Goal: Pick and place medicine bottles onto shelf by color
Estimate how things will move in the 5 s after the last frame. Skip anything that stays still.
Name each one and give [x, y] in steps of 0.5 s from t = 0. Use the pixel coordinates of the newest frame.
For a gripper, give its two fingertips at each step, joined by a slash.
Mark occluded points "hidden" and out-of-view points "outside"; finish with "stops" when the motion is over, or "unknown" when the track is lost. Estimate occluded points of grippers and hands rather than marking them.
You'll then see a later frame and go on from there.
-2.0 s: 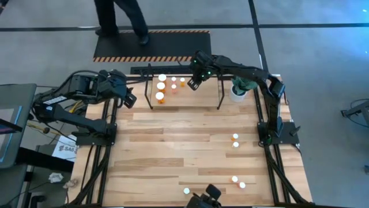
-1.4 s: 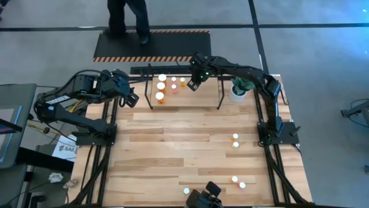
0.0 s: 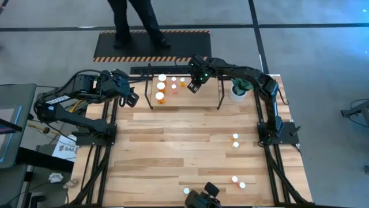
robot's right gripper: [192, 85]/[195, 81] [190, 84]/[193, 81] [191, 82]/[194, 79] [190, 83]/[193, 79] [192, 83]/[197, 78] [201, 93]/[207, 87] [218, 126]/[225, 119] [237, 142]/[244, 136] [231, 137]/[238, 132] stops

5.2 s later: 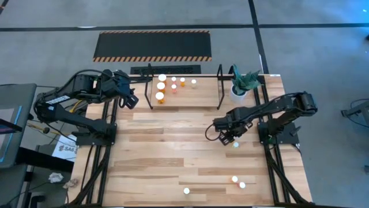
robot's right gripper: [231, 139]/[238, 134] [232, 138]/[237, 134] [230, 137]/[234, 134] [204, 117]/[208, 114] [187, 101]/[190, 97] [183, 95]/[186, 91] [184, 93]/[187, 88] [185, 93]/[186, 88] [183, 92]/[184, 87] stops

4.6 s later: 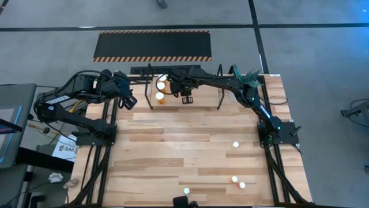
robot's right gripper: [183, 92]/[183, 87] [184, 92]/[184, 87] [184, 92]/[184, 87] [185, 92]/[184, 87] [184, 92]/[184, 87] [184, 92]/[184, 87] [185, 91]/[184, 86] [187, 96]/[186, 91] [187, 95]/[187, 90] [196, 100]/[197, 96] [202, 120]/[203, 117]

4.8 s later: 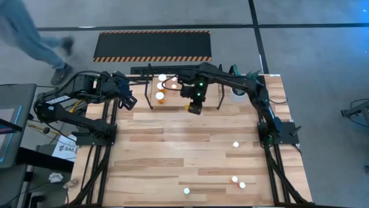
small orange bottle with white cap: [190, 107] [207, 133] [224, 158] [227, 165] [227, 166] [227, 167] [228, 167] hidden [225, 166] hidden hidden
robot's right gripper: [196, 113]/[197, 109] [219, 148]/[222, 145] [230, 166]/[234, 163] [227, 168]/[231, 164] [227, 167]/[231, 162] [221, 157]/[223, 150] [217, 150]/[220, 144] [228, 163]/[233, 157] [230, 169]/[234, 162] [226, 166]/[230, 159] [224, 166]/[227, 159]

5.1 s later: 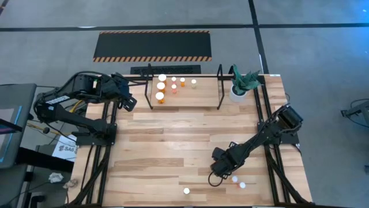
small orange bottle with white cap: hidden hidden [213, 159] [214, 164] [213, 164] [215, 168] [215, 169] [210, 168] hidden hidden [193, 144]
robot's right gripper: [224, 166]/[227, 160] [227, 169]/[228, 166] [211, 160]/[214, 159] [210, 164]/[214, 164] [209, 164]/[213, 163] [211, 167]/[215, 167] [211, 169]/[215, 168] [210, 165]/[213, 164] [199, 157]/[201, 155] [194, 149]/[197, 146] [195, 148]/[194, 143]

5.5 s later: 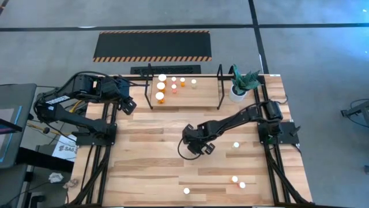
robot's left gripper: [127, 94]/[132, 99] [127, 94]/[132, 99] [126, 92]/[131, 97] [126, 89]/[130, 96] stops
robot's right gripper: [195, 144]/[192, 141] [190, 146]/[186, 138] [189, 149]/[196, 148] [194, 144]/[200, 147] [193, 139]/[198, 142] [193, 140]/[198, 143] [192, 142]/[196, 144] [185, 132]/[189, 134] [185, 103]/[190, 104] [187, 93]/[192, 94] [170, 109]/[174, 108]

